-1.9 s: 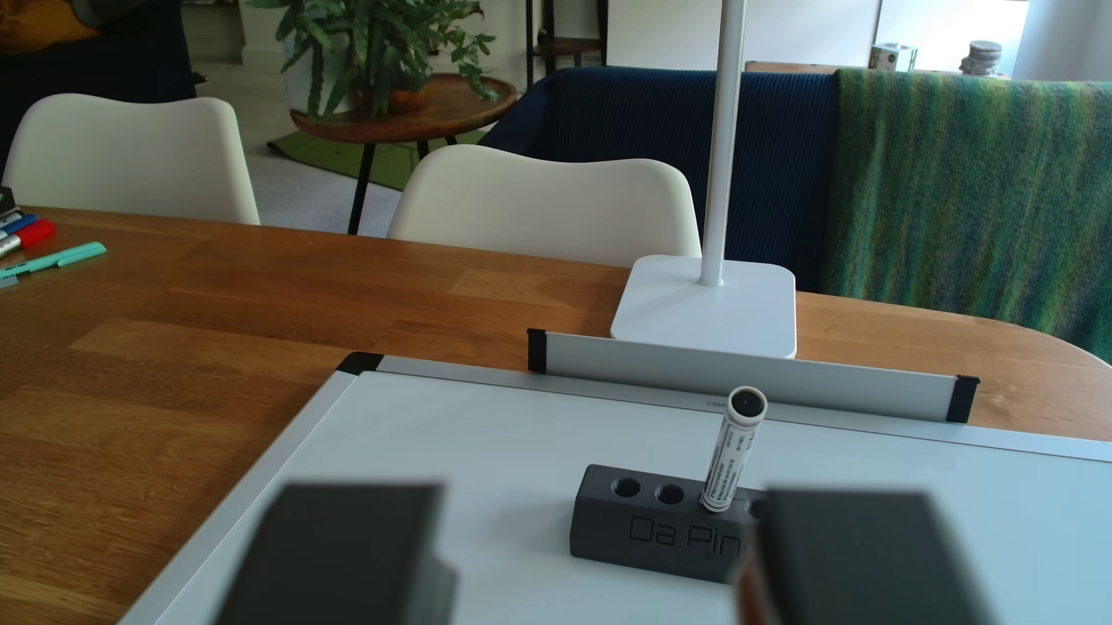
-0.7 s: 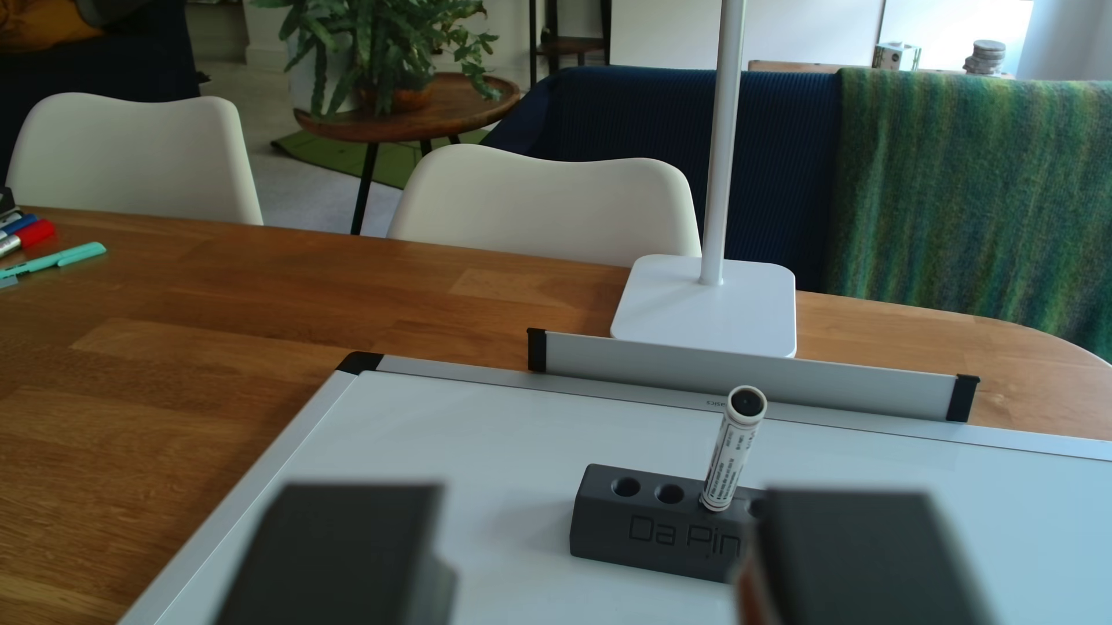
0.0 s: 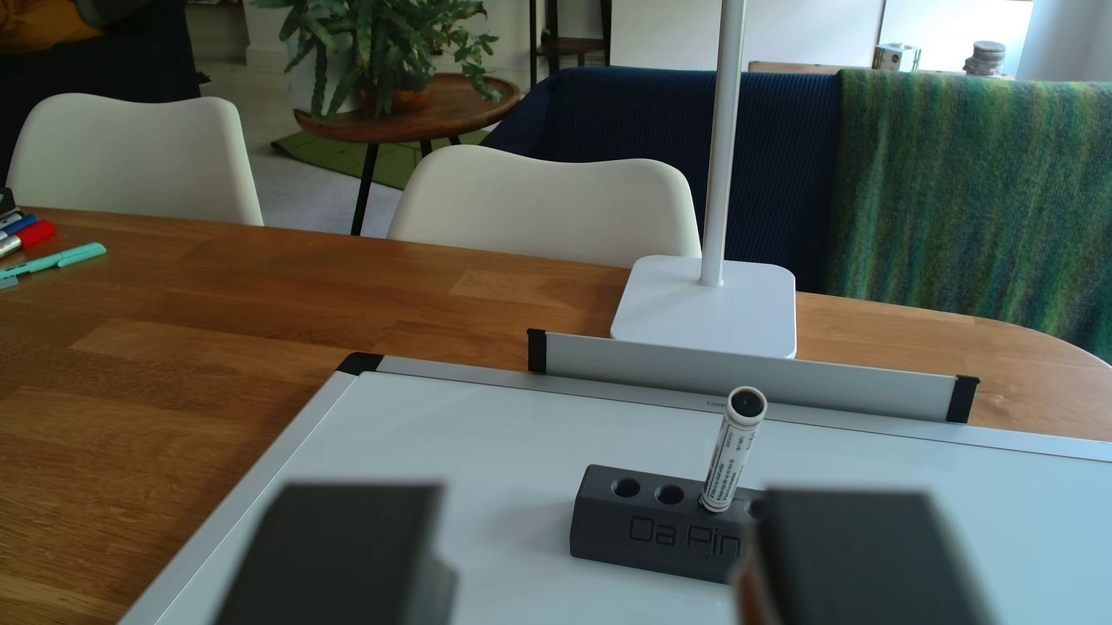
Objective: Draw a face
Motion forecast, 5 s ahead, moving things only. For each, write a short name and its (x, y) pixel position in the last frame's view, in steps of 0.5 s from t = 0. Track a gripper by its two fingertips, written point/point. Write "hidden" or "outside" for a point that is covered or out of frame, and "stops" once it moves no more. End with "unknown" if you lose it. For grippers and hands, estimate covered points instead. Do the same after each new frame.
whiteboard marker: (731, 453) (731, 453) (731, 453) (731, 453) (708, 499) (602, 567) (564, 576) (547, 570) (530, 559) (541, 527) (552, 495)

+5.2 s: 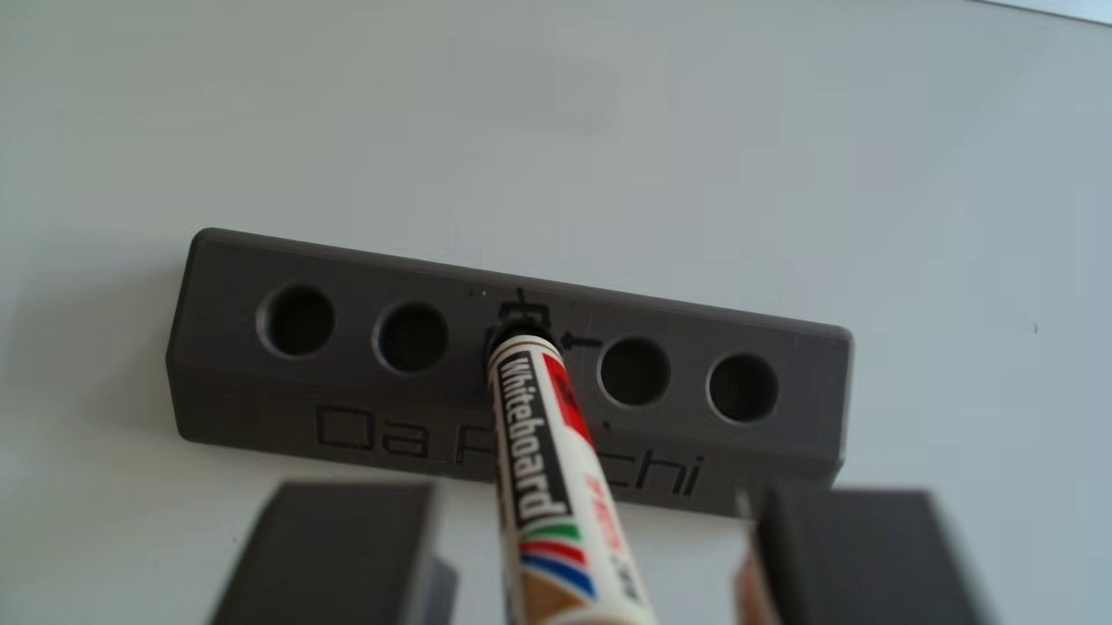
whiteboard marker: (556, 483) (559, 468) (550, 440) (548, 429) (544, 433) (540, 445) (547, 429) (543, 418) (534, 413) (532, 406) (530, 399)

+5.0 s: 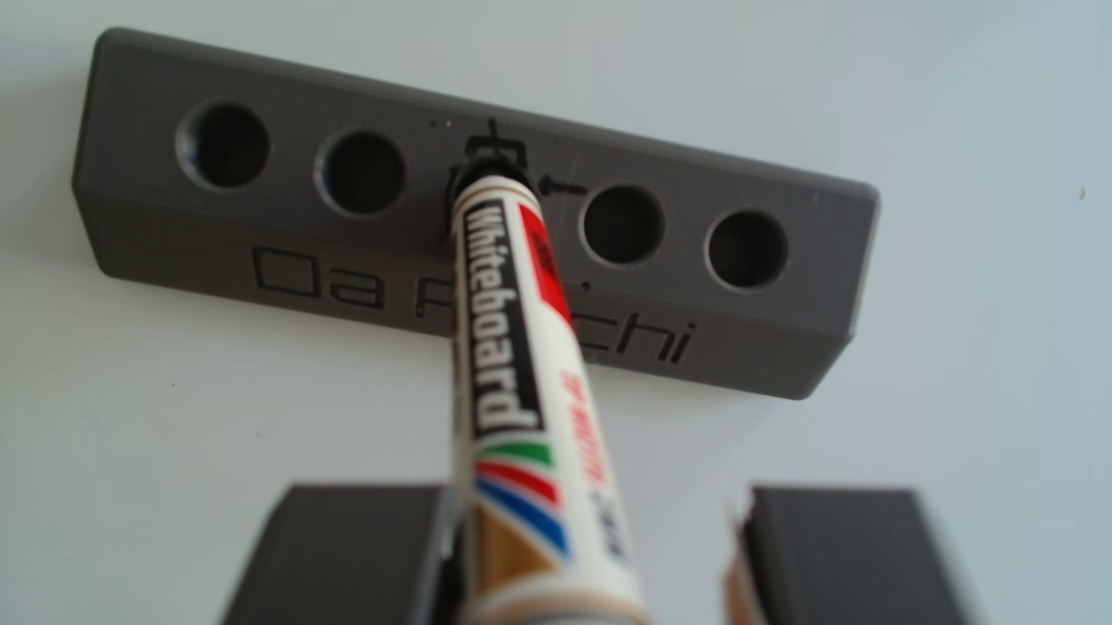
whiteboard marker: (530, 399) (549, 396) (561, 393) (573, 390) (584, 386) stops
gripper: (448, 490)/(754, 491) (488, 490)/(716, 491) (493, 490)/(704, 490) (498, 490)/(695, 490) (504, 490)/(695, 490) stops

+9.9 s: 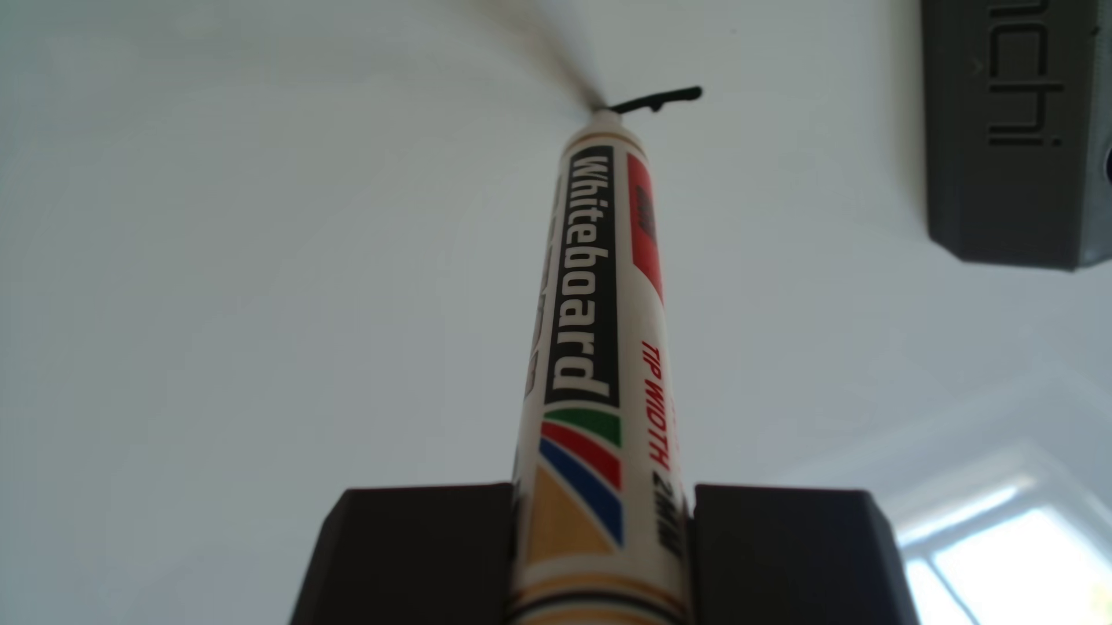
whiteboard marker: (603, 371) (597, 375) (595, 376) (594, 377) (594, 377) (594, 377) (589, 375) (601, 348) stops

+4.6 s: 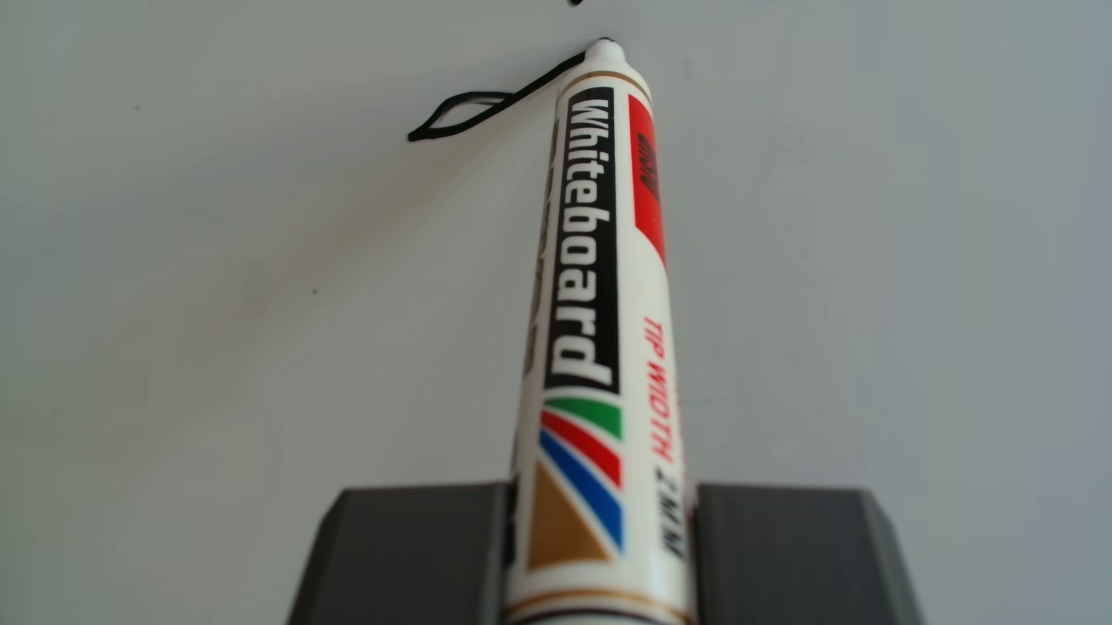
whiteboard marker: (603, 347) (602, 340) (601, 333) (601, 332) (598, 371) (598, 371) (596, 374) (594, 375) (594, 375) (594, 375) (594, 417)

